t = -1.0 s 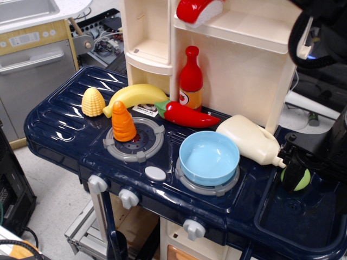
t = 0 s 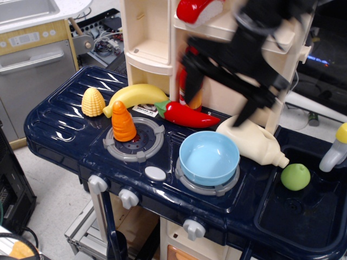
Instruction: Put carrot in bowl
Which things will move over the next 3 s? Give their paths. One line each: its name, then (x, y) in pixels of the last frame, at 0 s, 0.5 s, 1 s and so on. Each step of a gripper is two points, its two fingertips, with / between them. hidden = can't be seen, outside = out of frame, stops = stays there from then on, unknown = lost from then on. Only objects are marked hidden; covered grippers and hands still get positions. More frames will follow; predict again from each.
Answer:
orange toy carrot: (124, 123) (124, 123) (124, 123) (124, 123) (124, 122) (159, 124) (201, 129)
black robot gripper: (188, 103)/(235, 127) (135, 90)/(173, 114) (104, 97)/(135, 120) (106, 106)/(134, 127) (113, 114)/(129, 126) (148, 117)/(170, 128) (191, 122)/(216, 131)

